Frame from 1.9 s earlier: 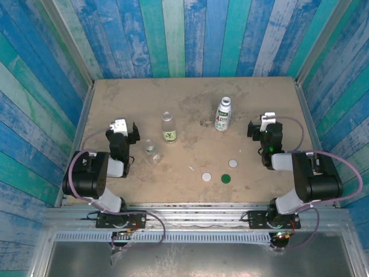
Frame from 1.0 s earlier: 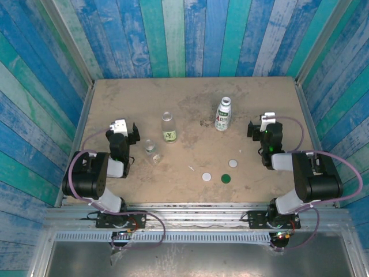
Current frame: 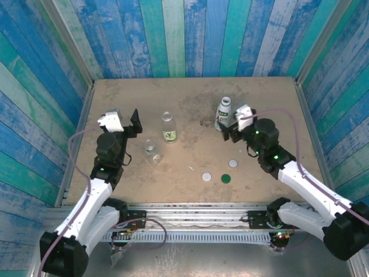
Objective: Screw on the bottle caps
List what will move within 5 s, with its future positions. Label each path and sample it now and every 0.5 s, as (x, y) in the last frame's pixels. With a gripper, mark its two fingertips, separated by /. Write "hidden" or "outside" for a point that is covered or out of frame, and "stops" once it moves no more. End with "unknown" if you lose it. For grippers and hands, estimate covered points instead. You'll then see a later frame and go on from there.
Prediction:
small clear bottle: (152, 152) (152, 152) (152, 152) (153, 152) (160, 150) (187, 146) (199, 149) (195, 150) (195, 151) stops
robot's left gripper: (115, 113)/(136, 110) (117, 118)/(138, 116) (116, 119)/(137, 117) (115, 122)/(136, 120) (120, 120)/(141, 120) (162, 126)/(178, 137) (184, 141)/(195, 157) (191, 141)/(200, 157) (194, 146)/(198, 156) stops
robot's right gripper: (218, 121)/(238, 109) (165, 155)/(170, 139) (152, 154)/(156, 138) (146, 150)/(149, 139) (152, 150)/(154, 142) (188, 138)/(193, 132) (196, 143)/(202, 138) (193, 144)/(198, 138) (193, 146)/(198, 140) (194, 146)/(203, 135) (194, 147)/(200, 141)

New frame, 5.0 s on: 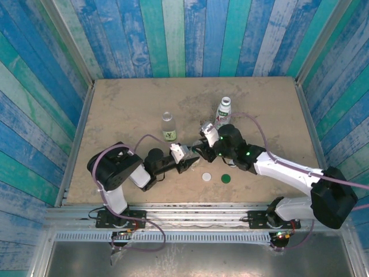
white bottle cap: (233, 163) (233, 163) (233, 163) hidden hidden hidden hidden hidden (219, 147) (209, 147) (204, 147)
robot's right gripper: (194, 147)/(200, 142) (194, 147)/(199, 141) (196, 147)/(203, 140) (225, 146)/(239, 143) (228, 159)/(241, 156) (228, 161)/(239, 159) (229, 163)/(237, 161) (229, 162)/(236, 160) (220, 147)/(227, 145) (202, 145)/(208, 142) (200, 147)/(206, 143)

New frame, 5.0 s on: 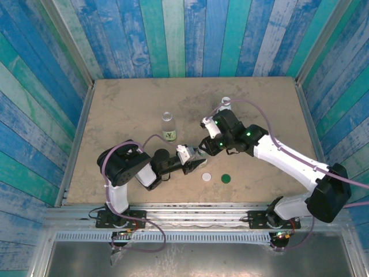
robot's left gripper: (200, 151)/(205, 160) (201, 150)/(205, 159) (201, 151)/(205, 160) (202, 152)/(206, 161) (202, 152)/(206, 161) (202, 153)/(206, 162) (202, 152)/(206, 162) (202, 153)/(206, 162) (202, 152)/(206, 161) (197, 150)/(201, 160) (195, 156)/(199, 166)
robot's right gripper: (200, 147)/(206, 143) (200, 147)/(206, 142) (198, 149)/(209, 141) (204, 143)/(212, 139) (203, 145)/(207, 143) (207, 147)/(208, 146) (210, 157)/(212, 155) (206, 148)/(209, 146) (210, 161)/(214, 156) (215, 161)/(221, 144) (204, 161)/(203, 146)

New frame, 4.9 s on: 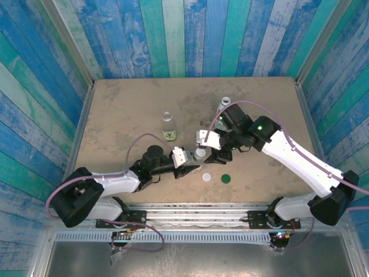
robot's right gripper: (205, 162)/(204, 146) (200, 160)/(199, 151) (196, 157)/(199, 150) (197, 160)/(206, 147) (193, 161)/(198, 151) (194, 159)/(198, 151) (193, 158)/(197, 151) (197, 163)/(202, 149) (198, 155)/(200, 143) (197, 160)/(199, 149) (197, 158)/(199, 151)

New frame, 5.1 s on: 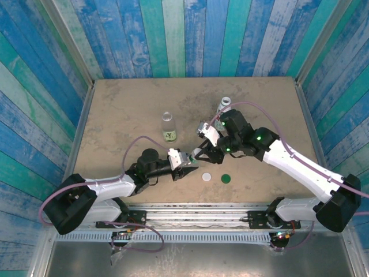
small clear bottle: (192, 159) (190, 156) (196, 157) (198, 154) (199, 149) (200, 145) (202, 140) (203, 136) (197, 120) (187, 111) (184, 107)
white bottle cap: (198, 152) (197, 149) (203, 148) (205, 145) (204, 140) (204, 135) (205, 130) (206, 125) (197, 109) (187, 100) hidden
robot's left gripper: (194, 157)/(197, 167) (191, 154)/(196, 163) (201, 154)/(204, 164) (203, 154)/(205, 164) (204, 143)/(208, 153) (202, 141)/(206, 151) (203, 142)/(207, 152) (188, 143)/(199, 159) (171, 145)/(186, 157) (167, 144)/(183, 155) (162, 143)/(179, 153)
robot's right gripper: (196, 157)/(199, 150) (194, 156)/(203, 150) (204, 157)/(209, 141) (200, 152)/(202, 144) (201, 140)/(205, 133) (199, 141)/(207, 129) (198, 139)/(203, 133) (202, 136)/(207, 130) (191, 110)/(199, 106) (178, 98)/(185, 96) (175, 98)/(187, 92)

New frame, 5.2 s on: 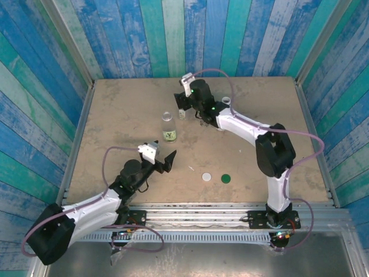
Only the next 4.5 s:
clear bottle with green label: (169, 128) (169, 128) (175, 131) (181, 135) (187, 138) (189, 146) (189, 147) (189, 149) stops
robot's left gripper: (158, 142)/(175, 151) (156, 142)/(174, 151) (158, 143)/(175, 153) (161, 144)/(177, 154) (166, 143)/(181, 156) (183, 137)/(194, 152) (186, 138)/(194, 151) (187, 139)/(194, 149) stops
robot's right gripper: (175, 95)/(190, 88) (159, 109)/(174, 97) (160, 119)/(170, 110) (162, 121)/(167, 116) (180, 133)/(183, 126) (183, 140)/(186, 134) (183, 141)/(186, 134) (183, 142)/(187, 134) (194, 146)/(203, 133) (206, 168)/(219, 159)

